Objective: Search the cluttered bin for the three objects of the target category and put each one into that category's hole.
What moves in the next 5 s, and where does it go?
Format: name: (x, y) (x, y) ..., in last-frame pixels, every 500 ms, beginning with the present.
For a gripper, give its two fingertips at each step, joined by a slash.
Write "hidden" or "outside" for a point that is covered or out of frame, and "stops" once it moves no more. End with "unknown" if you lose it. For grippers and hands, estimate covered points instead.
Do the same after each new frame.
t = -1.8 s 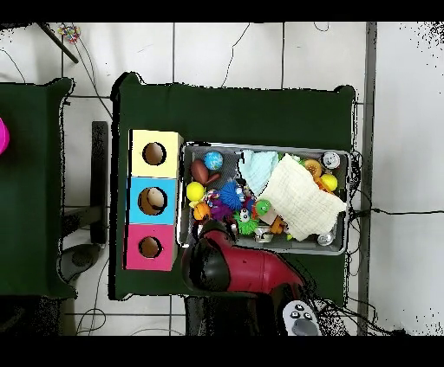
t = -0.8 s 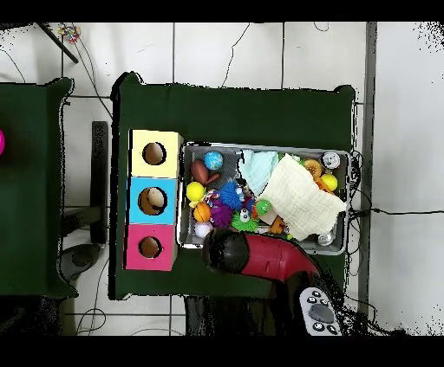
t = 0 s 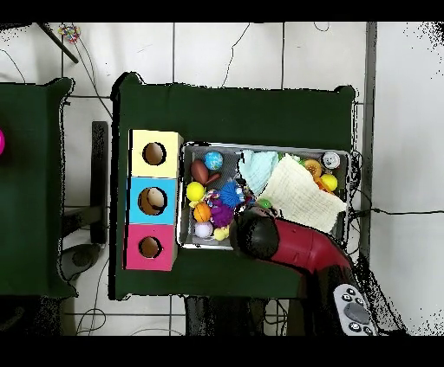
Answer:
cream cloth: (302, 199) (302, 199) (302, 199) (303, 204) (302, 207) (297, 208) (285, 206) (271, 205) (259, 204) (248, 202) (241, 200)
gripper: (240, 220)/(254, 221) (255, 205)/(269, 206) (278, 191)/(292, 194) (289, 193)/(303, 195) (298, 201)/(310, 204) (296, 205)/(296, 205) (287, 202)/(287, 202) (275, 204)/(275, 204) (261, 200)/(261, 200) (250, 198)/(250, 198) (239, 189)/(239, 189)

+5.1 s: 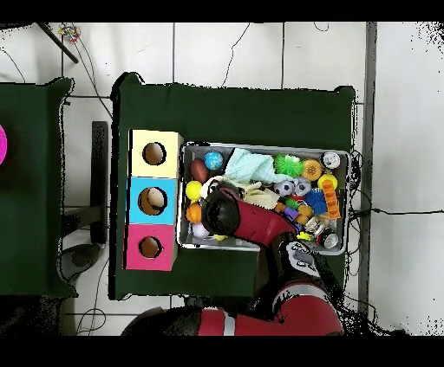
gripper: (231, 184)/(231, 184) (227, 182)/(227, 182) (220, 180)/(220, 180) (214, 179)/(215, 179) (214, 179)/(226, 183) (207, 188)/(219, 193) (210, 192)/(222, 197) (213, 196)/(225, 200) (216, 194)/(229, 198) (226, 194)/(239, 199) (255, 188)/(268, 194)

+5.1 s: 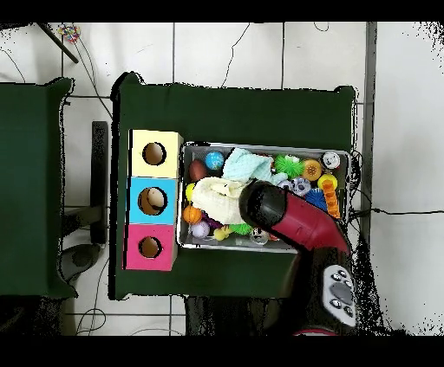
gripper: (261, 189)/(273, 195) (289, 189)/(301, 196) (293, 191)/(305, 197) (287, 200)/(299, 205) (290, 204)/(303, 207) (292, 205)/(305, 207) (296, 210)/(309, 212) (305, 218)/(318, 221) (305, 216)/(317, 219) (302, 215)/(314, 218) (302, 215)/(310, 217)

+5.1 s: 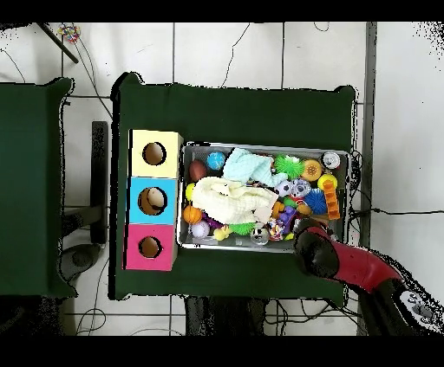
small tan teddy bear: (302, 213) (298, 210) (293, 209) (285, 202) (244, 190) (197, 193) (156, 201) (156, 200) (151, 215) (142, 241) (147, 254)
gripper: (304, 216)/(306, 216) (301, 213)/(301, 213) (294, 212)/(294, 212) (292, 209)/(292, 209) (256, 194)/(256, 194) (196, 196)/(196, 196) (158, 205)/(158, 205) (159, 202)/(159, 202) (158, 212)/(158, 212) (141, 242)/(141, 242) (147, 260)/(147, 260)

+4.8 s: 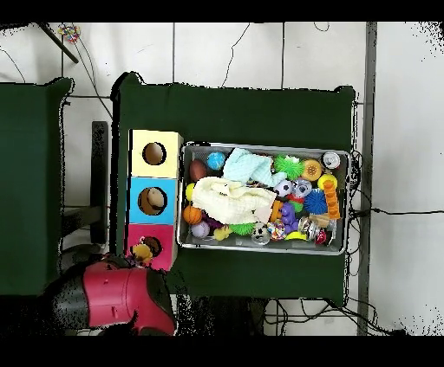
small tan teddy bear: (141, 254) (156, 254) (165, 251) (162, 248) hidden hidden hidden hidden (144, 252) (143, 244) (146, 241)
gripper: (141, 255)/(141, 255) (155, 260)/(155, 260) (169, 253)/(169, 253) (162, 249)/(162, 249) (149, 252)/(149, 252) (146, 258)/(146, 258) (149, 257)/(149, 257) (151, 249)/(151, 249) (150, 244)/(150, 244) (149, 239)/(149, 239) (154, 232)/(154, 232)

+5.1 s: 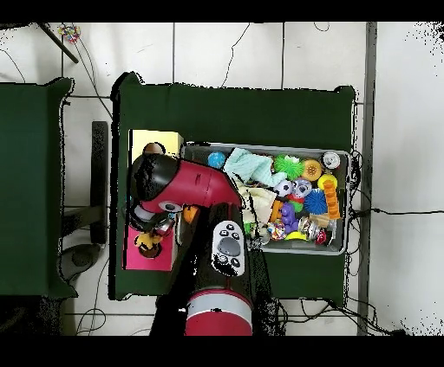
small tan teddy bear: (147, 240) (148, 247) (149, 249) (148, 252) (148, 258) (152, 259) (152, 256) (148, 254) hidden hidden hidden
gripper: (154, 233)/(154, 233) (155, 241)/(155, 241) (156, 242)/(156, 242) (154, 248)/(154, 248) (154, 253)/(154, 253) (158, 250)/(160, 251) (143, 244)/(156, 251) (131, 244)/(145, 250) (128, 253)/(142, 259) (131, 261)/(146, 267) (162, 238)/(176, 243)

